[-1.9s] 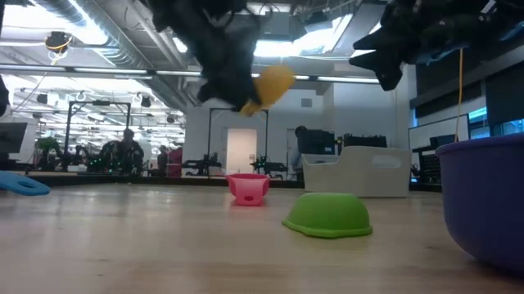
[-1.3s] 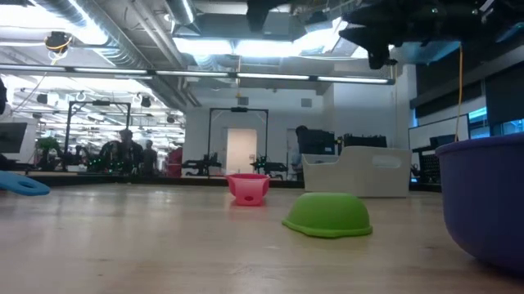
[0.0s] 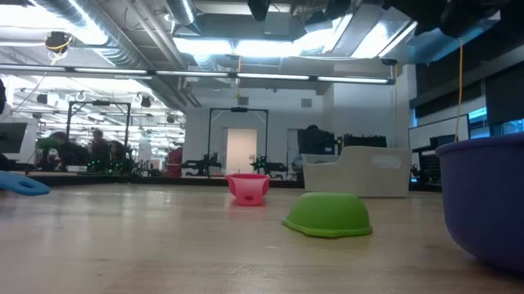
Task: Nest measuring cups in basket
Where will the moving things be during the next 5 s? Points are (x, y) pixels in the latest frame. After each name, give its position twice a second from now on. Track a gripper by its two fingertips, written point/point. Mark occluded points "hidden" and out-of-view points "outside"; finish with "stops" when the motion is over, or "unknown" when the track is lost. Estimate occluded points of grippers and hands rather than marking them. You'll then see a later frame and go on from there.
yellow measuring cup: hidden hidden hidden hidden hidden hidden (337, 18) (349, 65) (350, 107) (352, 131) (352, 141)
robot's left gripper: outside outside outside outside outside (307, 5)/outside (289, 45)/(293, 29) (286, 50)/(290, 35) stops
robot's right gripper: outside outside outside outside outside outside (327, 12)/(327, 12) (350, 81)/(350, 81) (358, 122)/(358, 122) (359, 147)/(359, 147) (361, 149)/(361, 149)

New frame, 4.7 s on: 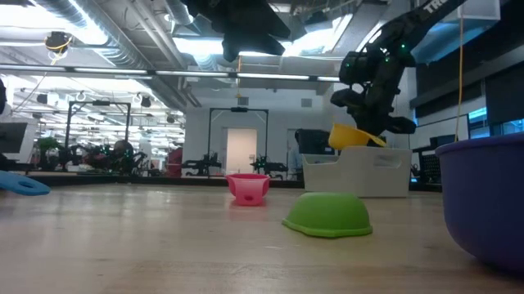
yellow measuring cup: (351, 138) (352, 143) (352, 148) (353, 153) (353, 153) (353, 153) (353, 153) (356, 155) (359, 158) (362, 165) (363, 173)
robot's right gripper: (360, 150)/(361, 150) (366, 151)/(366, 151) (367, 165)/(367, 165) (365, 165)/(366, 165) (365, 164)/(367, 165) (365, 164)/(367, 165) (365, 164)/(366, 165) (366, 171)/(370, 172) (362, 168)/(373, 173) (365, 156)/(376, 160) (361, 117)/(368, 124)

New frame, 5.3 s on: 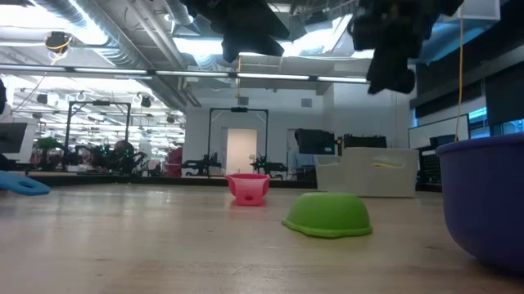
purple measuring cup: (499, 202) (499, 202) (499, 202) (499, 202) (499, 201) (499, 201) (491, 198) (492, 199) (493, 183) (482, 111) (435, 29)
robot's right gripper: (369, 81)/(371, 92) (417, 32)/(403, 53) (446, 25)/(419, 55) (479, 52)/(437, 84) (477, 75)/(433, 102) (483, 157)/(437, 173) (482, 180)/(450, 189) (463, 183)/(440, 190) (459, 185)/(457, 186) (429, 121)/(427, 122) (397, 36)/(397, 37)

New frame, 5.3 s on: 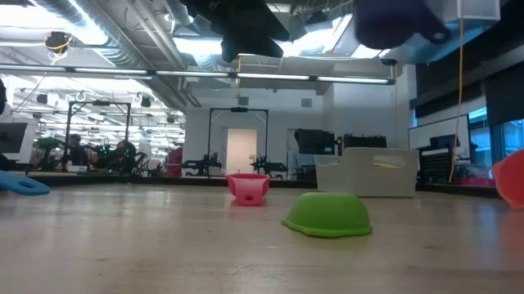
purple measuring cup: (395, 20) (366, 82) (365, 125) (365, 140) (365, 148) (366, 156) (366, 163) stops
robot's right gripper: (377, 38)/(376, 39) (361, 91)/(361, 91) (373, 135)/(373, 136) (368, 138)/(369, 139) (371, 154)/(372, 154) (367, 153)/(371, 154) (364, 152)/(373, 155) (367, 132)/(374, 136) (400, 71)/(402, 83) (488, 72)/(487, 86) (499, 55)/(501, 72)

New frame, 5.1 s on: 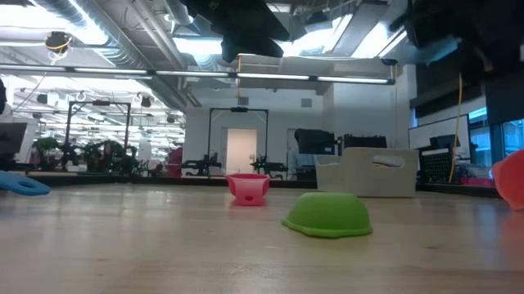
orange measuring cup: (514, 179) (514, 179) (514, 179) (514, 179) (514, 179) (514, 179) (514, 179) (518, 182) (522, 186) (522, 188) (517, 188)
robot's right gripper: (497, 41)/(498, 59) outside/(459, 18) (494, 63)/(484, 74) outside (517, 138)/(508, 139) (517, 149)/(507, 149) outside/(513, 154) outside outside outside outside

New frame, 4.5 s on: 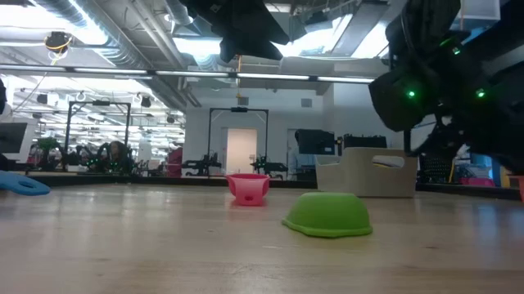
orange measuring cup: (522, 188) (517, 188) (470, 168) (413, 143) (356, 118) (348, 125) (358, 140) (360, 144) (359, 145) (361, 149) (363, 159)
robot's left gripper: (283, 56)/(288, 44) (283, 57)/(288, 44) (283, 57)/(288, 44) (278, 47)/(279, 28) (198, 25)/(193, 6) (170, 37)/(164, 20) (172, 43)/(166, 28) stops
robot's right gripper: outside outside (476, 143)/(476, 143) (369, 107)/(368, 107) (346, 118)/(346, 118) (345, 131)/(345, 132) (361, 150)/(361, 150) stops

